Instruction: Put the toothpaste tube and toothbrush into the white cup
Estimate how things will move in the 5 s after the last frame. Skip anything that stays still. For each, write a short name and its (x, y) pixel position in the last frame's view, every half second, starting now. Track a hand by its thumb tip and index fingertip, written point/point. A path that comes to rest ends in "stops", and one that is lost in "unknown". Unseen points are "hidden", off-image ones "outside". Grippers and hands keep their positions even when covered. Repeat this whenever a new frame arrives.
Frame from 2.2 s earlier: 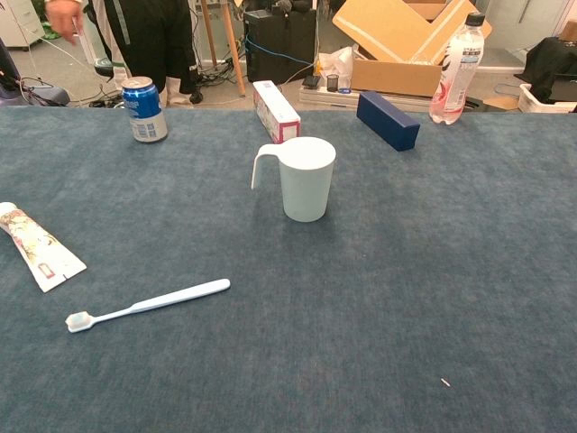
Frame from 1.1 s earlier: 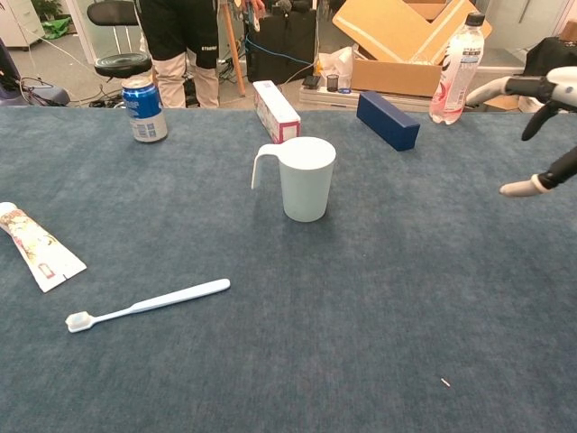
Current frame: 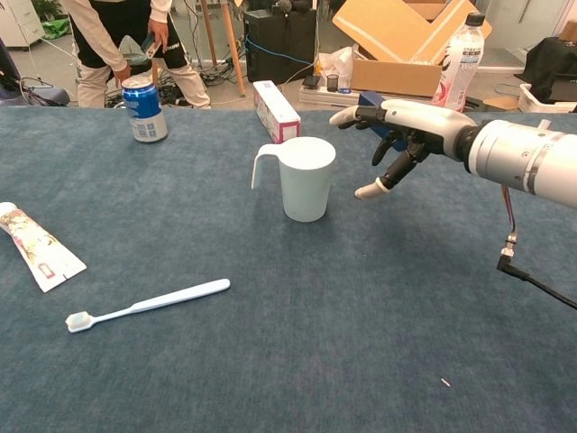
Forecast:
white cup with handle: (303, 178) (303, 178) (303, 178) (304, 180) (299, 180) (277, 186) (250, 197) (236, 203) stops
right robot hand: (356, 194)/(331, 122) (337, 196)/(313, 124) (320, 196)/(299, 128) (311, 195)/(294, 138) (305, 192)/(291, 141) (283, 198)/(269, 146) (256, 210)/(241, 156) (242, 218)/(226, 162) (238, 224)/(219, 162) (246, 221)/(220, 145) (282, 198)/(248, 110)

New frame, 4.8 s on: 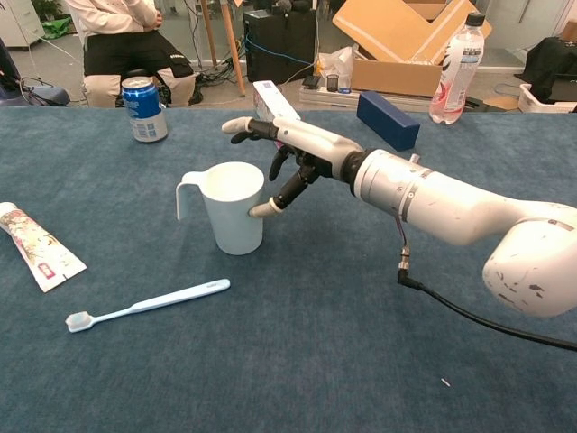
right robot hand: (251, 213)/(224, 128) (318, 182)/(276, 90) (503, 157)/(455, 49) outside outside outside outside outside outside outside outside

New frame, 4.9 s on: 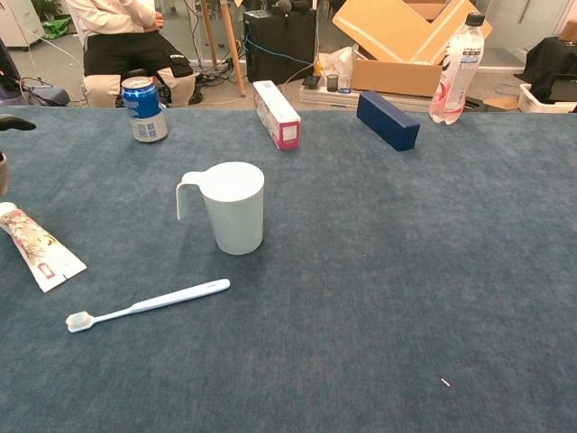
toothpaste tube: (40, 247) (40, 247) (40, 247) (40, 247) (40, 247) (40, 247) (35, 252) (28, 253) (26, 249) (28, 228) (32, 206)
left robot hand: (0, 230)/(2, 193) (0, 248)/(49, 200) (0, 259)/(58, 213) (2, 270)/(66, 225) (6, 274)/(66, 232) (12, 278)/(64, 240) (14, 278)/(56, 245) (15, 275)/(43, 244) (23, 273)/(41, 242) (27, 248)/(39, 218) (32, 226)/(32, 192)

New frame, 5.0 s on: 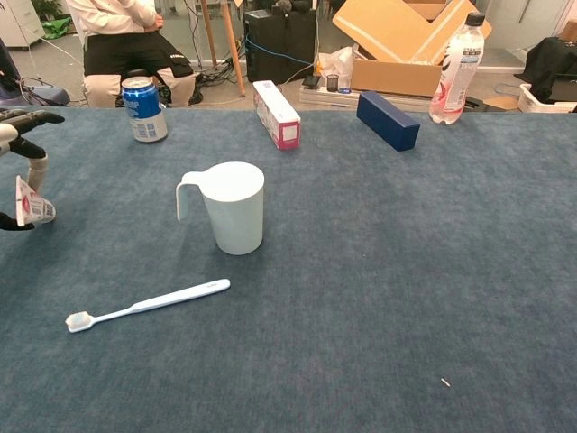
toothpaste tube: (32, 206) (32, 189) (44, 163) (83, 119) (115, 90) (172, 91) (215, 101) (220, 120) (217, 146) (220, 169) (223, 182)
left robot hand: (32, 226)/(32, 192) (33, 203)/(24, 172) (50, 175)/(37, 146) (92, 130)/(75, 100) (131, 101)/(112, 74) (190, 102)/(171, 77) (234, 111)/(214, 87) (239, 126)/(218, 104) (235, 148)/(215, 126) (237, 169)/(216, 146) (238, 182)/(219, 158)

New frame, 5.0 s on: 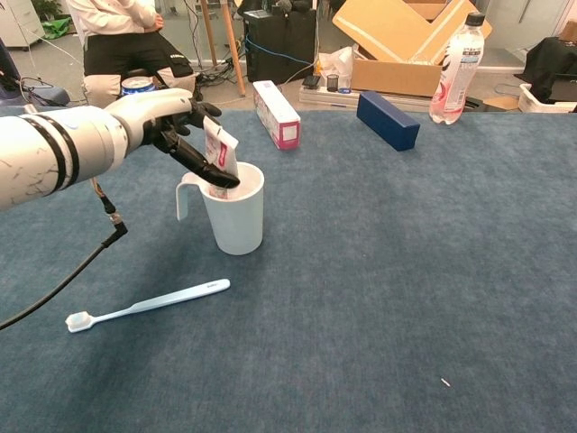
left robot hand: (238, 182)/(219, 158) (238, 189)/(223, 162) (236, 189)/(230, 161) (240, 176)/(241, 140) (223, 153)/(223, 76) (157, 163)/(166, 66) (104, 220)/(119, 121) (79, 269)/(96, 170) (90, 302)/(108, 205) (91, 323)/(112, 227) (88, 326)/(106, 234)

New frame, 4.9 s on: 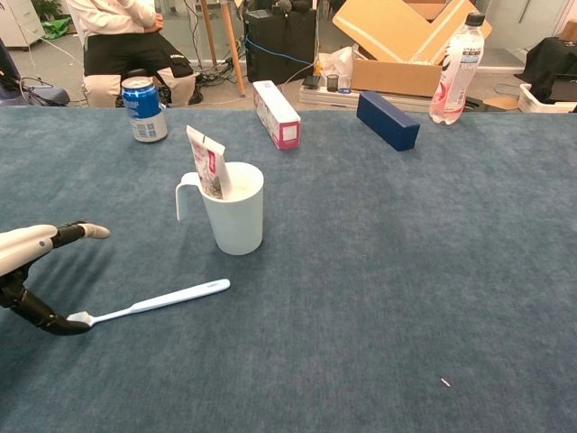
left robot hand: (89, 327)/(108, 235) (82, 321)/(98, 231) (88, 300)/(99, 214) (95, 286)/(110, 199) (73, 278)/(110, 201) (100, 299)/(118, 247) (125, 315)/(133, 282) (145, 312)/(157, 288) (162, 311)/(174, 293) (182, 316)/(196, 298) (190, 322)/(204, 304)

